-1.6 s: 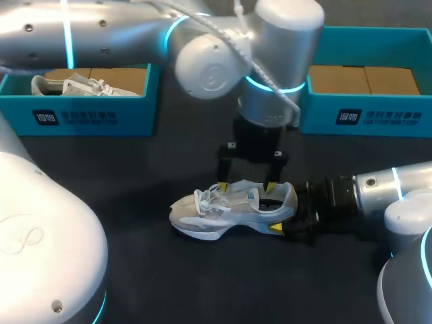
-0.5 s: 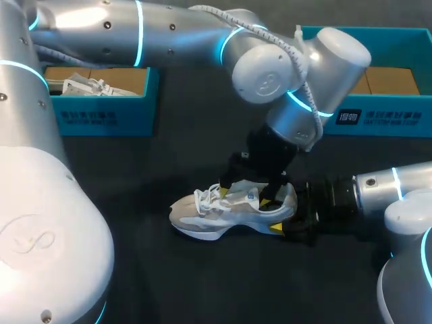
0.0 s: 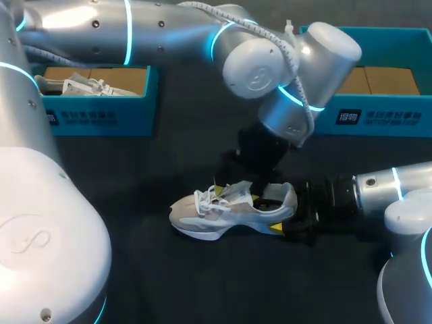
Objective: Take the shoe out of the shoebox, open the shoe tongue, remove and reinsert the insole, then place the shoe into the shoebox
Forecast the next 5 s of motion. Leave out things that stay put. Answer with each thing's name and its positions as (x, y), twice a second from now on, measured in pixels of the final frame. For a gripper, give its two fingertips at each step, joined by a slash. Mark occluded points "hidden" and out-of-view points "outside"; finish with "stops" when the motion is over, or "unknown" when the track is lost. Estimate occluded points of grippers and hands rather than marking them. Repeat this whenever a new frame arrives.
robot's left gripper: (218, 194)/(244, 200) (217, 192)/(232, 193) (220, 194)/(221, 194) (193, 198)/(194, 198) (185, 201)/(186, 200) (176, 204)/(189, 201) (177, 185)/(193, 182) (188, 169)/(188, 169) (206, 163)/(206, 163) (210, 162)/(210, 162) (235, 171)/(235, 171)

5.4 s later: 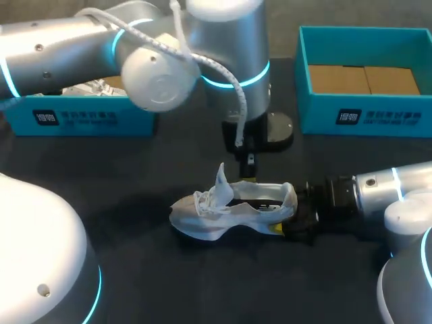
robot's left gripper: (250, 178)/(250, 179) (250, 196)/(250, 197) (245, 204)/(245, 204) (243, 206)/(243, 206) (241, 206)/(241, 206) (247, 213)/(247, 213) (245, 219)/(245, 220) (245, 214)/(245, 221) (246, 208)/(246, 221) (246, 199)/(246, 214) (247, 203)/(247, 205)

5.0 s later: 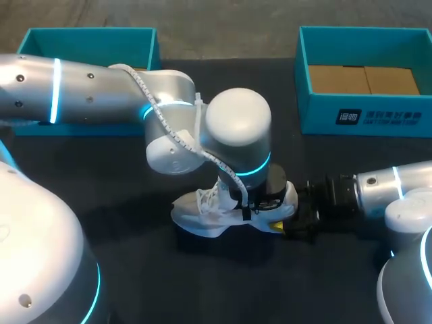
blue and black insole: (236, 212) (236, 210) (236, 208) (236, 206) (236, 205) (236, 204) (237, 204) stops
robot's left gripper: (247, 203)/(247, 205) (247, 200)/(247, 201) (242, 198)/(242, 199) (245, 196)/(245, 196) (239, 192)/(239, 193) (253, 187)/(251, 199) (260, 187)/(259, 203) (259, 189)/(261, 207) (264, 186)/(266, 203) (265, 182)/(268, 196) (268, 189)/(269, 191)

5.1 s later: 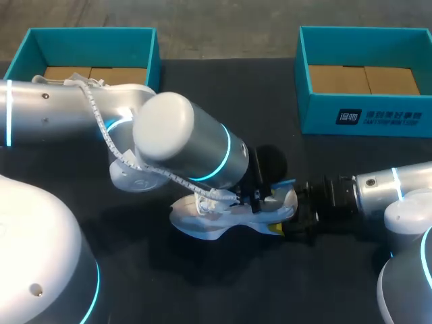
blue and black insole: (240, 202) (242, 200) (250, 197) (262, 191) (267, 168) (267, 140) (255, 111) (250, 100) (265, 75) (286, 63) (297, 69)
robot's left gripper: (270, 188)/(271, 190) (272, 187)/(272, 189) (277, 184)/(277, 186) (294, 182)/(294, 184) (296, 155)/(296, 157) (296, 106)/(296, 108) (275, 68)/(275, 69) (270, 67)/(270, 68) (279, 19)/(278, 19) outside outside

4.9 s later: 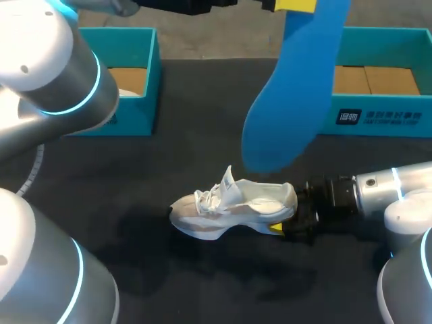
blue and black insole: (296, 67) (301, 78) (299, 87) (291, 94) (284, 101) stops
robot's left gripper: outside outside (305, 36)/(304, 35) (286, 39)/(285, 39) (294, 36)/(293, 35) (299, 31)/(298, 31) stops
robot's right gripper: (268, 226)/(269, 199) (268, 226)/(269, 199) (268, 226)/(269, 199) (268, 226)/(269, 199) (268, 226)/(269, 200) (268, 226)/(269, 200) (272, 229)/(272, 200) (291, 226)/(290, 197) (301, 222)/(299, 193) (303, 218)/(300, 188) (297, 218)/(294, 186)

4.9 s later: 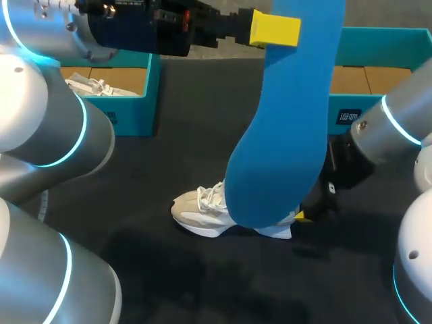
white and beige sneaker: (236, 209) (236, 209) (236, 209) (236, 209) (236, 209) (236, 209) (236, 209) (237, 208) (237, 208) (236, 205) (233, 199)
robot's right gripper: (297, 218)/(294, 186) (291, 212)/(289, 181) (289, 207)/(289, 176) (284, 206)/(284, 175) (272, 196)/(270, 165) (266, 199)/(265, 169) (265, 205)/(264, 176) (262, 203)/(262, 185) (262, 198)/(262, 197) (263, 196)/(264, 195) (263, 194)/(264, 193)

